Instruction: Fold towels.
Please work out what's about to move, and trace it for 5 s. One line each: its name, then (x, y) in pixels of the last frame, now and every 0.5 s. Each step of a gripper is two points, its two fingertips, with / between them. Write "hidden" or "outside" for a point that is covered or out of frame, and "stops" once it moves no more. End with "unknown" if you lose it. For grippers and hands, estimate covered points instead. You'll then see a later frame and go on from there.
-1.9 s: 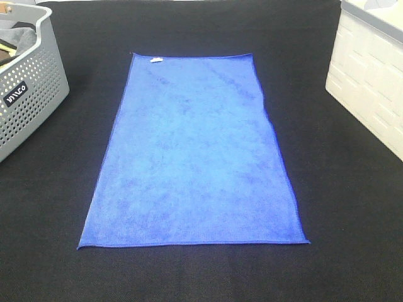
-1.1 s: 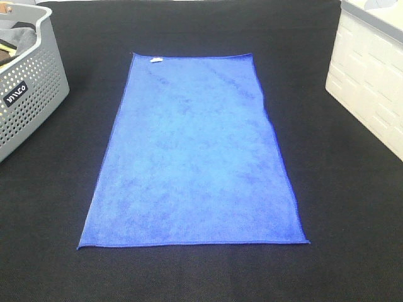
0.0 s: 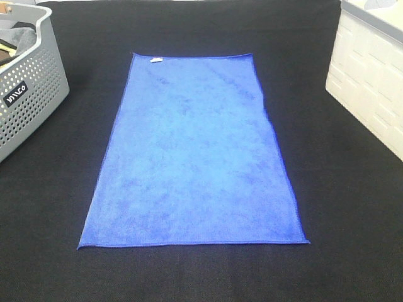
left gripper: outside outside outside outside outside outside outside outside (96, 204)/(53, 222) (114, 206)/(76, 221) (124, 207)/(91, 218)
right gripper: outside outside outside outside outside outside outside outside (305, 193)/(350, 206) (276, 202)/(313, 214) (273, 200)/(300, 210)

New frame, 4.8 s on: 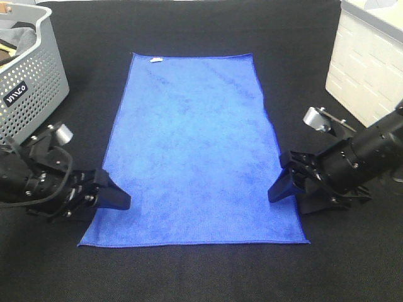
blue towel: (193, 155) (193, 155) (193, 155) (185, 176) (182, 177) (182, 140) (183, 126) (183, 111) (183, 109) (184, 112) (184, 112)
left gripper: (129, 205)/(89, 218) (117, 211)/(92, 219) (105, 216)/(95, 220) (77, 253)/(73, 257) (74, 240)/(71, 243) (91, 146)/(88, 149) (108, 103)/(105, 106) (117, 71)/(114, 74) (123, 64)/(115, 68) (133, 72)/(115, 74) (139, 89)/(110, 88)
right gripper: (270, 199)/(302, 212) (276, 200)/(297, 208) (282, 200)/(292, 204) (298, 231)/(303, 233) (298, 219)/(303, 222) (276, 131)/(280, 134) (262, 87)/(266, 90) (250, 62)/(254, 65) (247, 61)/(254, 64) (244, 65)/(262, 70) (240, 75)/(270, 82)

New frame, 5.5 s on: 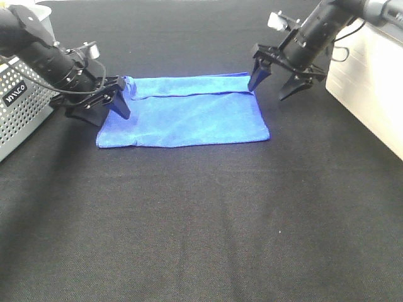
blue towel: (184, 112) (184, 112) (184, 112) (185, 114) (187, 118) (183, 146) (178, 138) (177, 128) stops
left gripper: (128, 118)/(99, 125) (127, 123)/(98, 132) (126, 129)/(96, 139) (122, 138)/(101, 145) (116, 149)/(110, 151) (96, 180)/(91, 182) (90, 155)/(86, 157) (97, 126)/(93, 128) (111, 112)/(97, 114) (124, 117)/(84, 123) (121, 120)/(93, 126)
right gripper: (250, 90)/(280, 99) (248, 103)/(278, 113) (247, 115)/(276, 127) (250, 124)/(270, 132) (256, 131)/(264, 131) (268, 162)/(273, 161) (265, 137)/(269, 137) (256, 120)/(261, 120) (245, 117)/(259, 119) (234, 112)/(272, 119) (234, 109)/(274, 116)

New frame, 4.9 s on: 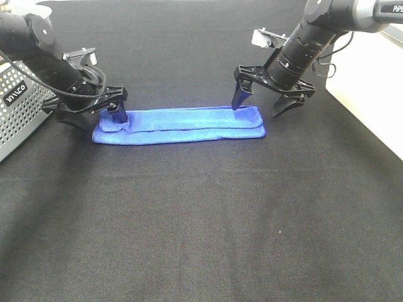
blue towel: (178, 125) (178, 125) (178, 125) (178, 125) (166, 125) (151, 116) (175, 116) (190, 119) stops
left gripper: (125, 121)/(89, 129) (120, 118)/(93, 124) (123, 119)/(92, 125) (119, 122)/(102, 124) (101, 116)/(96, 117) (97, 79)/(92, 80) (165, 85)/(158, 86) (220, 80)/(173, 95) (192, 38)/(158, 55) (142, 43)/(110, 52) (139, 47)/(107, 56)
right gripper: (234, 109)/(274, 116) (234, 109)/(274, 117) (234, 110)/(274, 117) (234, 110)/(274, 118) (235, 113)/(274, 121) (238, 99)/(280, 107) (255, 98)/(300, 102) (262, 98)/(309, 101) (226, 79)/(272, 88) (167, 61)/(201, 90) (180, 85)/(211, 111)

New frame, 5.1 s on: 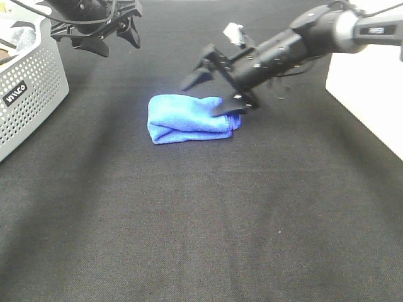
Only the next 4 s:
left gripper: (139, 47)/(107, 57) (123, 41)/(88, 45) (78, 24)/(41, 20) (37, 14)/(3, 5) outside outside outside outside outside
right gripper: (183, 89)/(213, 114) (216, 85)/(250, 105) (257, 60)/(300, 73) (293, 55)/(343, 62) outside outside outside outside outside

